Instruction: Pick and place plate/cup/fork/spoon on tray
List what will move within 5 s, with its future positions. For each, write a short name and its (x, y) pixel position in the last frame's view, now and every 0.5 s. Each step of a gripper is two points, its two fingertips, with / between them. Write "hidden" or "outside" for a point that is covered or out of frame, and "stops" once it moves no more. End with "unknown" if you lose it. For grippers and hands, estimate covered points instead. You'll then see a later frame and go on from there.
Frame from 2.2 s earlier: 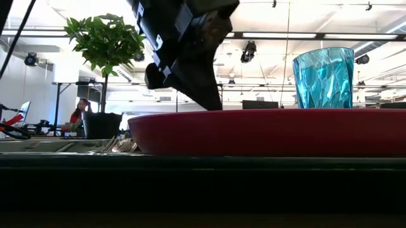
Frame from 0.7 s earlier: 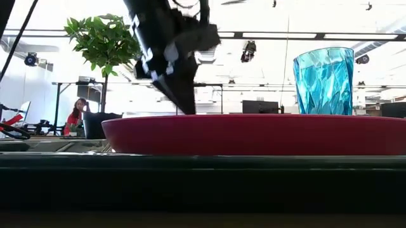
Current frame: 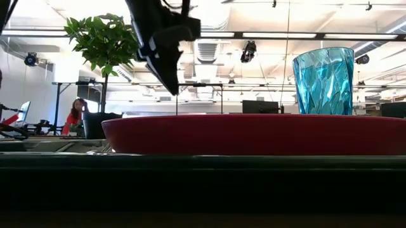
red plate: (260, 135) (260, 135) (260, 135) (260, 135) (260, 135) (243, 135) (216, 135) (207, 136) stops
blue faceted cup: (324, 99) (324, 99) (324, 99) (324, 99) (324, 99) (322, 99) (307, 101) (303, 102) stops
dark green tray: (203, 177) (203, 177) (203, 177) (203, 177) (203, 177) (203, 170) (205, 163) (208, 161) stops
robot's left gripper: (175, 91)/(175, 91) (160, 125)/(160, 125) (163, 131)/(163, 131) (157, 139)/(157, 139) (145, 149)/(145, 149) (154, 147)/(154, 147) (155, 145)/(155, 145) (164, 138)/(164, 138) (176, 81)/(176, 81) (133, 43)/(133, 43) (115, 46)/(115, 46)

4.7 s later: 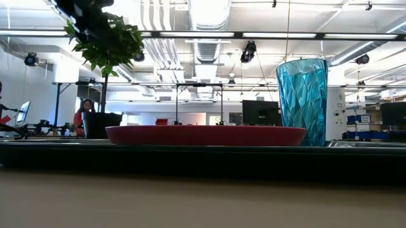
robot's left gripper: (122, 46)/(122, 46) (115, 43)/(115, 43) (112, 42)/(112, 42) (111, 41)/(111, 41) (110, 40)/(110, 40) (110, 39)/(110, 39) (110, 39)/(110, 39) (111, 41)/(111, 41) (111, 41)/(111, 41) (112, 44)/(112, 44) (112, 44)/(112, 44)

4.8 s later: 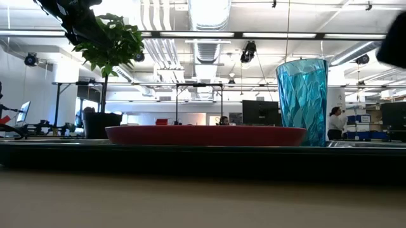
blue faceted cup: (303, 102) (303, 102) (303, 102) (302, 101) (299, 102) (298, 103) (297, 103) (295, 104) (292, 104) (281, 107) (270, 110)
dark green tray: (208, 160) (208, 160) (208, 160) (206, 161) (207, 160) (208, 159) (208, 159) (209, 158) (209, 158) (205, 156) (201, 153)
robot's right gripper: outside outside outside outside outside outside/(375, 5) outside outside outside (345, 153)/(343, 156) (307, 140)/(307, 142)

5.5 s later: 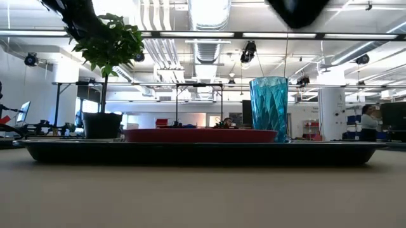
robot's left gripper: (113, 39)/(113, 39) outside outside outside outside outside outside (81, 15)/(81, 15) (102, 52)/(102, 52) (105, 46)/(105, 46) (104, 38)/(104, 38)
robot's right gripper: outside outside outside outside outside outside outside outside outside outside (323, 20)/(322, 21)

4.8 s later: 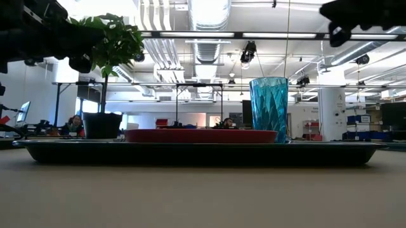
robot's left gripper: (104, 38)/(104, 38) (105, 41)/(105, 41) (110, 55)/(110, 55) (108, 46)/(108, 46) (91, 57)/(91, 57) (92, 48)/(92, 48) (92, 52)/(92, 51) stops
robot's right gripper: (318, 2)/(317, 3) (319, 53)/(318, 54) (314, 73)/(314, 73) (319, 77)/(318, 77) (325, 63)/(324, 64) (319, 59)/(319, 59) (316, 64)/(316, 64) stops

